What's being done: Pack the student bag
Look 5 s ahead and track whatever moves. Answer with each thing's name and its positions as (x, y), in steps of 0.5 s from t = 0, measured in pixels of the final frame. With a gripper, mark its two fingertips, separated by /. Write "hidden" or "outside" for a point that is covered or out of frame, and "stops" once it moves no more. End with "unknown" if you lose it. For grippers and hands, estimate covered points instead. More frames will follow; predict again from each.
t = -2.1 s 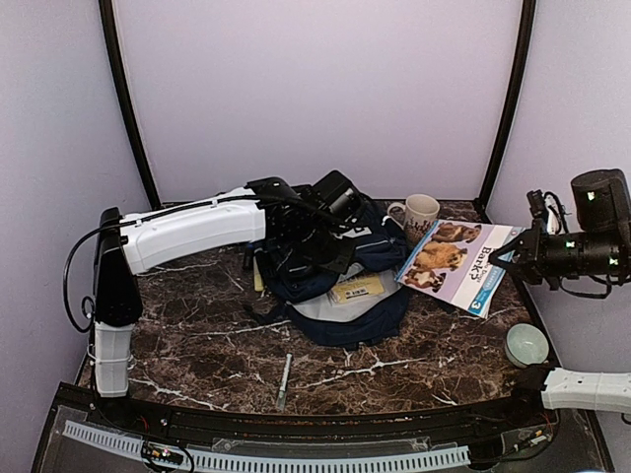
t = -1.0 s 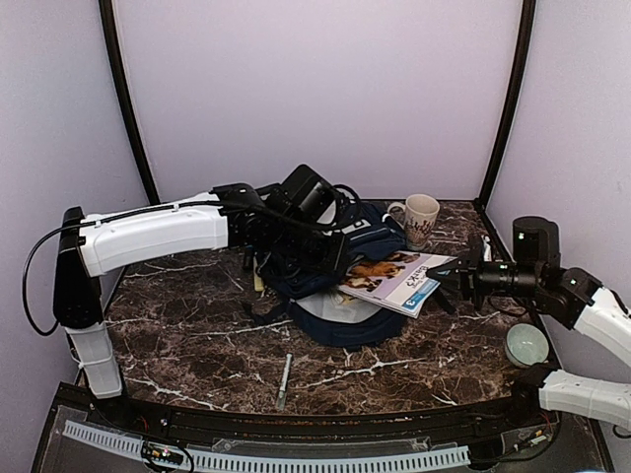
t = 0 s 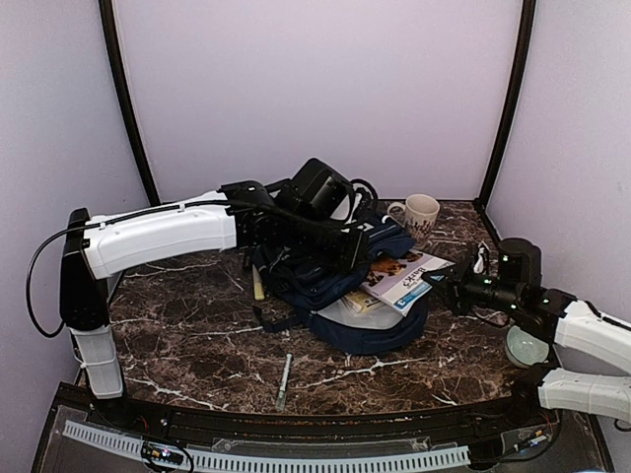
dog picture book: (399, 277) (371, 270) (367, 274) (369, 289) (373, 293) hidden hidden hidden hidden hidden hidden
robot's left gripper: (369, 264)/(370, 264) (368, 263)/(369, 263) (369, 263)/(370, 263) (373, 275)/(374, 276) (375, 273)/(404, 284) (303, 266)/(329, 292) (275, 326)/(292, 347) (279, 332)/(294, 351) (287, 343)/(298, 359) (298, 348)/(298, 349) (299, 346)/(299, 347)
robot's right gripper: (423, 277)/(423, 278) (399, 265)/(399, 266) (386, 253)/(408, 280) (423, 269)/(449, 295) (425, 252)/(448, 289) (402, 249)/(432, 282) (376, 261)/(412, 289) (357, 276)/(398, 300) (354, 282)/(395, 305) (354, 286)/(395, 309) (350, 300)/(392, 320)

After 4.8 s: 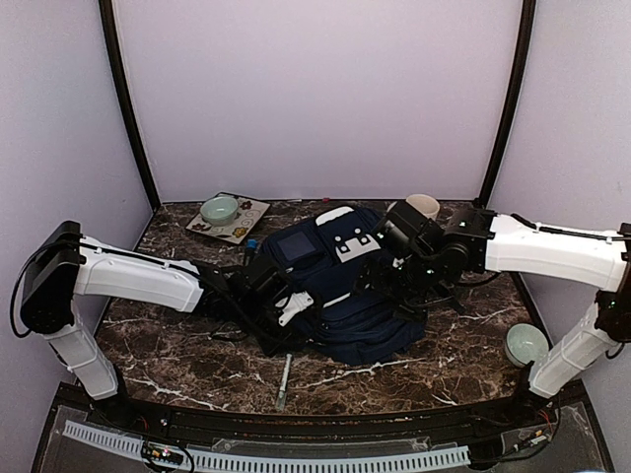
robot's right gripper: (352, 294)/(394, 315) (351, 309)/(394, 327) (361, 323)/(402, 341) (358, 323)/(399, 341) (357, 323)/(398, 341) (356, 329)/(397, 345) (360, 333)/(401, 348) (358, 338)/(399, 353) (350, 342)/(389, 357) (346, 346)/(384, 360) (341, 348)/(378, 361)

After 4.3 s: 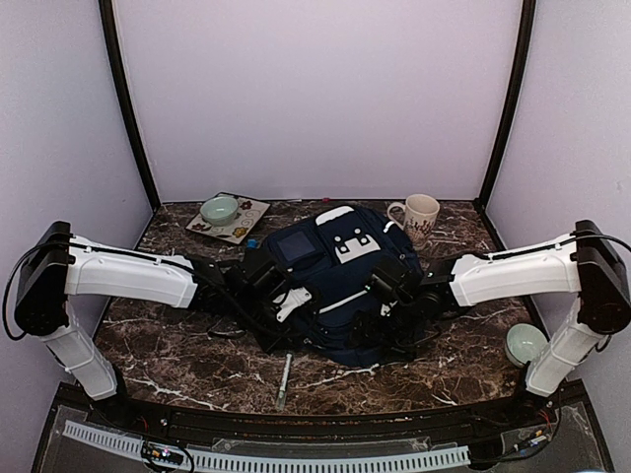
navy blue backpack: (343, 284) (341, 283) (340, 282) (338, 282) (337, 282) (337, 282) (337, 282) (337, 282) (336, 282) (332, 283) (329, 284)
robot's left gripper: (298, 347)/(298, 348) (295, 350)/(296, 350) (294, 351)/(294, 352) (286, 339)/(289, 342) (269, 328)/(287, 347) (278, 338)/(291, 352) (294, 341)/(295, 343) (294, 341)/(295, 342) (294, 344)/(295, 346) (300, 354)/(301, 355) (303, 356)/(305, 357)
robot's right gripper: (347, 346)/(385, 360) (343, 347)/(380, 361) (335, 348)/(371, 360) stops

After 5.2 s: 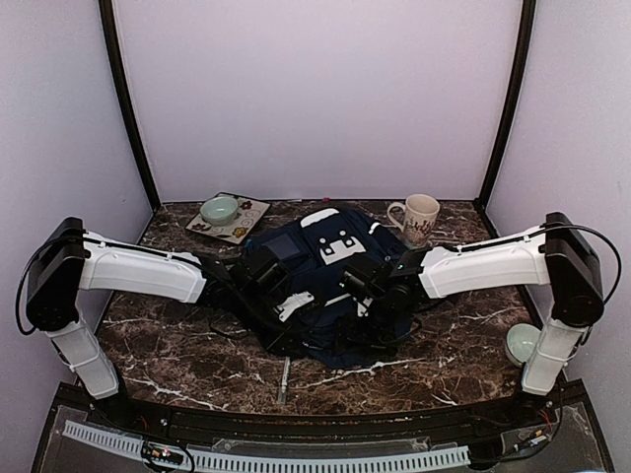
robot's left gripper: (303, 356)/(304, 357) (303, 356)/(304, 357) (303, 356)/(304, 357) (303, 356)/(304, 357) (304, 355)/(305, 356) (305, 357)/(308, 360) (302, 349)/(308, 357) (268, 319)/(278, 327) (262, 326)/(272, 334) stops
robot's right gripper: (334, 352)/(367, 358) (335, 352)/(368, 358) (335, 352)/(368, 358) (335, 352)/(368, 358) (336, 349)/(369, 356) (318, 350)/(349, 357) (320, 342)/(349, 350) (293, 340)/(322, 343) (291, 337)/(318, 336) (294, 340)/(316, 337) (303, 344)/(311, 342)

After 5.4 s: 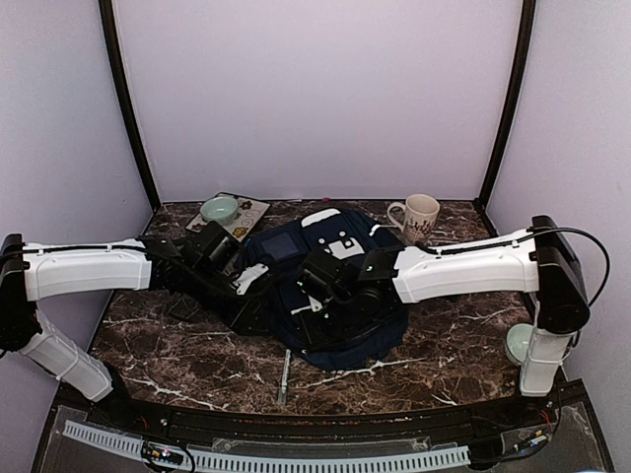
navy blue backpack: (326, 287) (328, 287) (329, 287) (330, 285) (330, 282) (324, 280) (316, 280) (315, 286) (315, 288) (306, 292) (299, 287)
robot's left gripper: (262, 326)/(271, 333) (262, 304)/(276, 324) (283, 321)/(282, 350) (309, 330)/(307, 354) (312, 322)/(312, 324) (288, 309)/(289, 311) (278, 307)/(278, 309) (256, 262)/(273, 304) (300, 282)/(307, 319) (311, 301)/(318, 325) (302, 302)/(303, 304)
robot's right gripper: (308, 344)/(308, 344) (323, 343)/(324, 342) (331, 338)/(332, 338) (331, 331)/(332, 331) (342, 316)/(343, 316) (368, 310)/(369, 310) (370, 303)/(371, 303) (368, 306)/(369, 306) (353, 302)/(354, 302) (326, 300)/(327, 300) (328, 285)/(329, 285)

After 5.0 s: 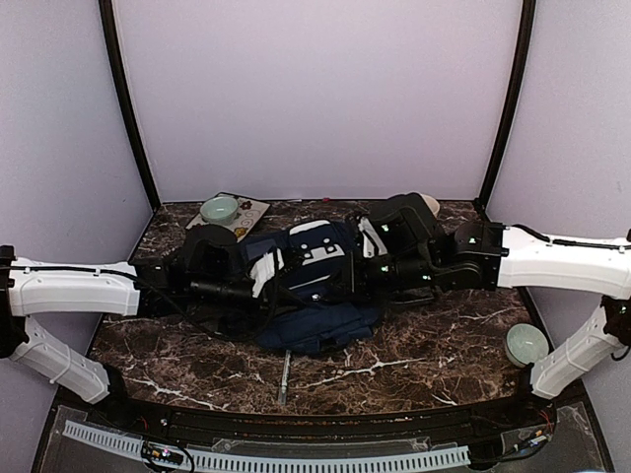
navy blue backpack: (299, 287) (295, 288) (286, 291) (272, 299) (272, 299) (274, 298) (275, 298) (276, 298) (272, 299) (272, 299) (286, 299)
robot's left gripper: (301, 302)/(302, 303) (278, 293)/(278, 294) (251, 292)/(254, 299) (236, 248)/(255, 291) (259, 282)/(272, 316) (272, 305)/(273, 307) (268, 298)/(269, 300) (266, 296)/(267, 298) (249, 298)/(250, 300) (249, 298)/(250, 300) (272, 300)/(273, 302)
robot's right gripper: (328, 284)/(329, 284) (347, 273)/(348, 274) (335, 278)/(336, 278) (287, 276)/(288, 276) (287, 278)/(288, 278) (303, 280)/(304, 280) (357, 276)/(357, 276) (372, 276)/(373, 276) (367, 278)/(368, 278) (365, 273)/(366, 273) (384, 272)/(386, 273)

